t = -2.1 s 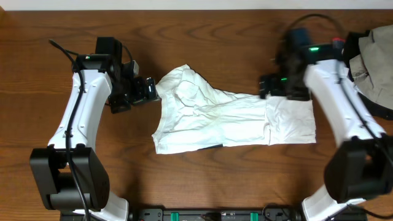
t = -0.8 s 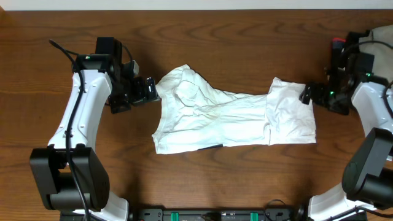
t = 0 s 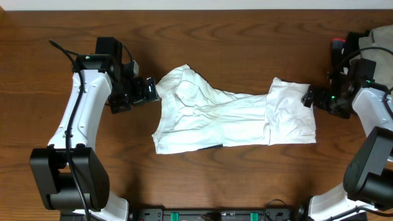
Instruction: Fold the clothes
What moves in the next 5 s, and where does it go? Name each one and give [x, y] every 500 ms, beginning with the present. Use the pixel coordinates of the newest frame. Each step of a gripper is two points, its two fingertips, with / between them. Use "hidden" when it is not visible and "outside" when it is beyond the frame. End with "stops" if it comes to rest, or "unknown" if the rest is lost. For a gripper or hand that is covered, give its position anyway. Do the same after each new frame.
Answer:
robot's right gripper: [303, 99]/[329, 108] [301, 99]/[327, 106] [297, 104]/[322, 111] [295, 108]/[317, 113] [299, 111]/[310, 114] [304, 113]/[304, 113] [314, 107]/[314, 107] [313, 102]/[313, 102] [269, 104]/[269, 104] [233, 116]/[256, 109] [238, 114]/[251, 112]

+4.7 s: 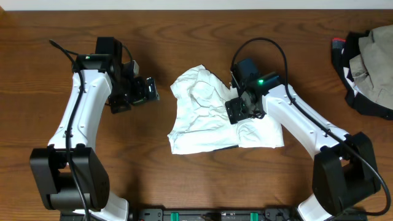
robot's right gripper: [232, 116]/[256, 110] [239, 122]/[241, 122] [241, 124]/[242, 124] [236, 141]/[237, 141] [230, 132]/[230, 132] [239, 95]/[240, 95] [232, 99]/[232, 99] [250, 89]/[255, 89] [245, 125]/[249, 124] [240, 138]/[242, 138] [250, 108]/[254, 108]

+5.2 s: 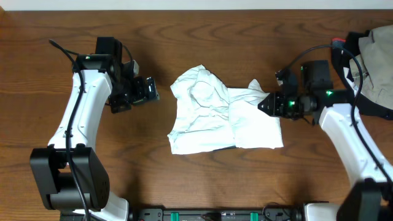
robot's right gripper: [259, 106]/[263, 107] [253, 111]/[255, 111] [253, 115]/[254, 116] [248, 112]/[251, 111] [235, 133]/[238, 133] [238, 119]/[241, 119] [239, 99]/[243, 98] [244, 101]/[248, 103] [253, 88]/[255, 87] [250, 109]/[255, 112] [254, 102]/[259, 103]

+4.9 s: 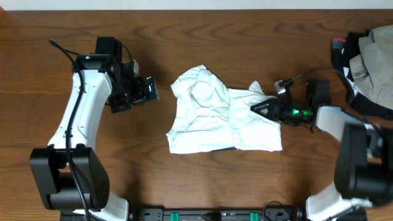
robot's left gripper: [132, 106]/[159, 98] [138, 105]/[163, 100] [145, 104]/[170, 97] [159, 100]/[184, 94] [174, 87]/[198, 80] [178, 92]/[202, 85] [183, 95]/[197, 90] [191, 94]/[201, 91] [191, 97]/[196, 95] [190, 102]/[191, 102] [185, 98]/[186, 98]
robot's right gripper: [252, 108]/[256, 110] [259, 109]/[272, 107] [268, 121]/[290, 126] [268, 126]/[290, 131] [267, 129]/[290, 136] stops

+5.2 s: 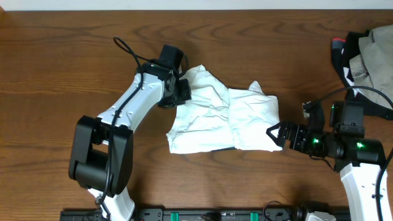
robot's left gripper: [182, 101]/[183, 101] [178, 110]/[179, 110] [170, 115]/[184, 112] [159, 113]/[180, 109] [161, 104]/[189, 102] [164, 110]/[190, 109] [164, 109]/[189, 107] [165, 111]/[189, 109] [172, 113]/[194, 111] [181, 117]/[201, 114] [193, 121]/[194, 121]

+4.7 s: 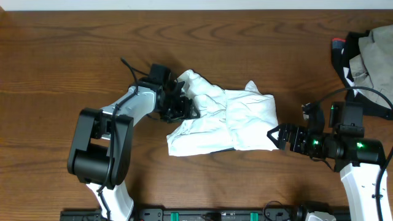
white t-shirt: [222, 117] [222, 117] [206, 116] [182, 116] [184, 116] [187, 117] [185, 116] [183, 115] [181, 116] [180, 118] [180, 120]
robot's left gripper: [188, 119]/[199, 118] [193, 121]/[193, 121] [173, 118]/[174, 118] [149, 117]/[149, 116] [149, 109]/[149, 109] [169, 111]/[170, 111] [150, 113]/[175, 104] [119, 114]/[142, 100] [132, 120]/[153, 106] [154, 114]/[159, 110] [144, 119]/[145, 118]

